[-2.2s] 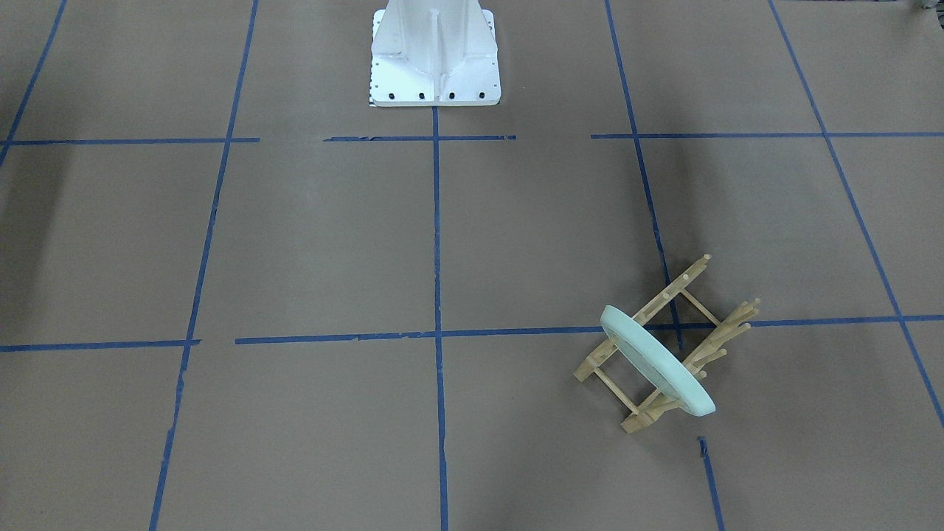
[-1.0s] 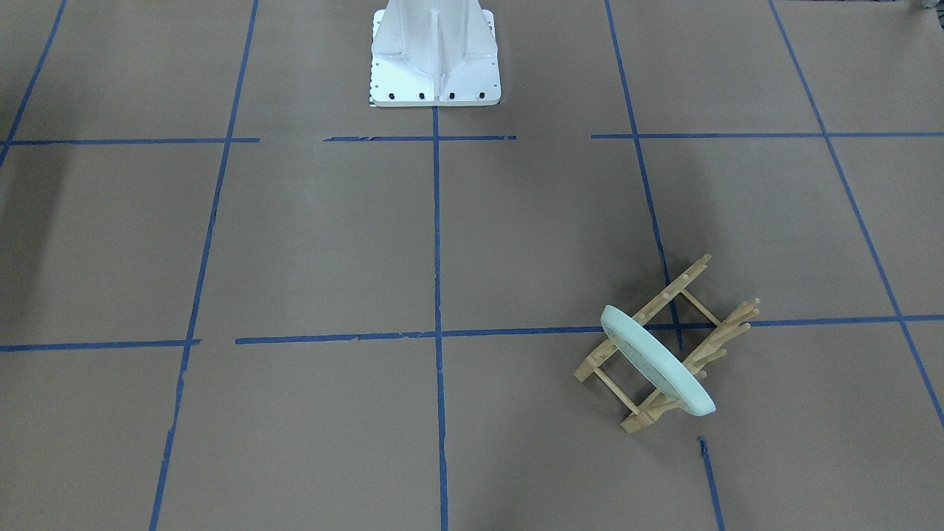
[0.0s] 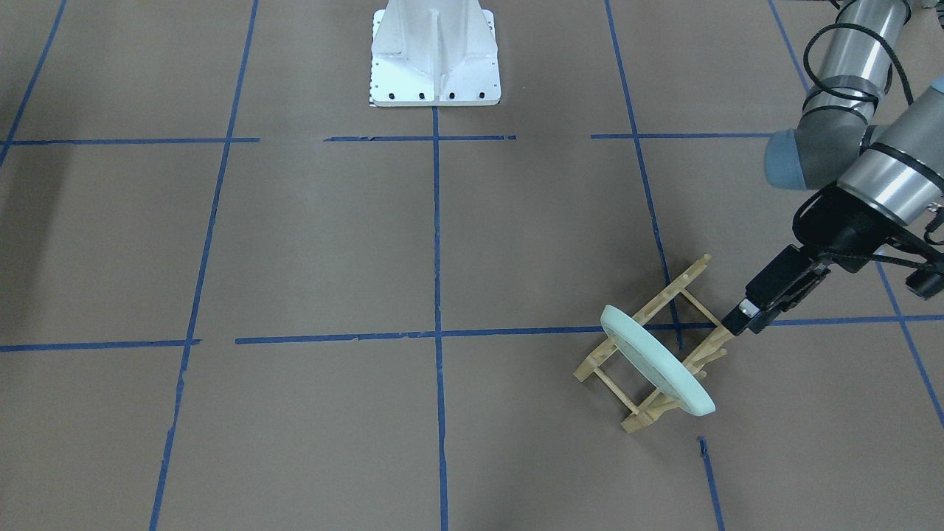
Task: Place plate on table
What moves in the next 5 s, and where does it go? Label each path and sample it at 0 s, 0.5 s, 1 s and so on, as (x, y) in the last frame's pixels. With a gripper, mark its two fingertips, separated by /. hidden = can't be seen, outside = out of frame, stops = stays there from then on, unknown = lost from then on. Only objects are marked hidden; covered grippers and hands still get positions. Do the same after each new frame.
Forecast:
pale green plate: (658, 360) (658, 360) (658, 360) (658, 360) (657, 359) (654, 352) (658, 344) (685, 332) (712, 320) (671, 248) (616, 196)
wooden dish rack: (670, 345) (670, 345) (670, 345) (670, 345) (669, 344) (662, 336) (656, 329) stops
robot's left gripper: (751, 331)/(730, 330) (683, 328)/(672, 332) (655, 330)/(642, 333) (644, 338)/(636, 341) (640, 341)/(637, 342) (640, 340)/(639, 340) (643, 337)/(643, 337) (658, 321)/(658, 321) (715, 294)/(715, 294) (694, 211)/(694, 210) (579, 158)/(578, 157)

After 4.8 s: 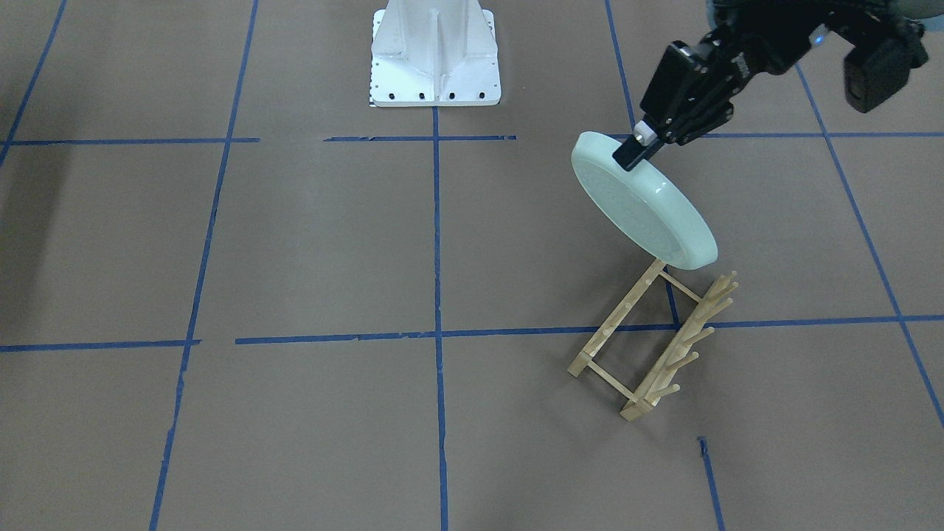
pale green plate: (645, 201) (563, 189) (551, 211) (547, 237) (543, 247) (538, 257) stops
robot's left gripper: (622, 167)/(621, 166) (518, 163)/(517, 163) (484, 172)/(482, 171) (498, 212)/(496, 211) (506, 212)/(500, 210) (516, 206)/(478, 192) (561, 198)/(502, 176) (823, 239)/(743, 225) outside outside outside

